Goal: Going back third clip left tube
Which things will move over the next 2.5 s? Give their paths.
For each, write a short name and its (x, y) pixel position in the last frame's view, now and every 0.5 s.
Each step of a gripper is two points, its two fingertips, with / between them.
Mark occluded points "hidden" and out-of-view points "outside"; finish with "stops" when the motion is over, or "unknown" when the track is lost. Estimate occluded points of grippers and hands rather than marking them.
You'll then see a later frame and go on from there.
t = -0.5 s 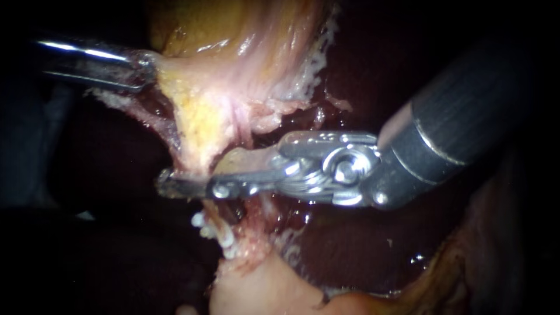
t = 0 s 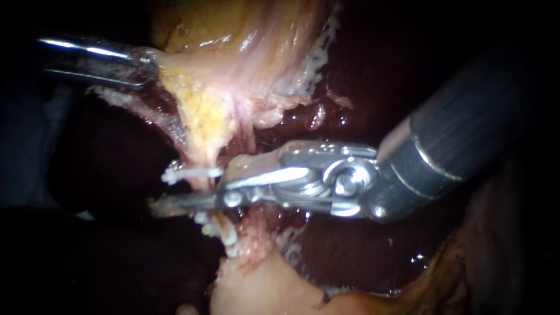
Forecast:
white surgical clip: (191, 174) (194, 165) (195, 164) (195, 164) (205, 162) (232, 163)
gallbladder with duct: (236, 64) (236, 62) (236, 62) (236, 62) (244, 61) (258, 61)
left gripper: (161, 57)/(157, 76) (161, 58)/(157, 77) (160, 58)/(157, 77) (160, 59)/(157, 78) (172, 61)/(169, 81) (218, 82)/(215, 100)
right gripper: (175, 171)/(151, 207) (203, 158)/(181, 209) (240, 159)/(235, 216) (320, 151)/(321, 212) (343, 148)/(346, 212) (344, 151)/(346, 213)

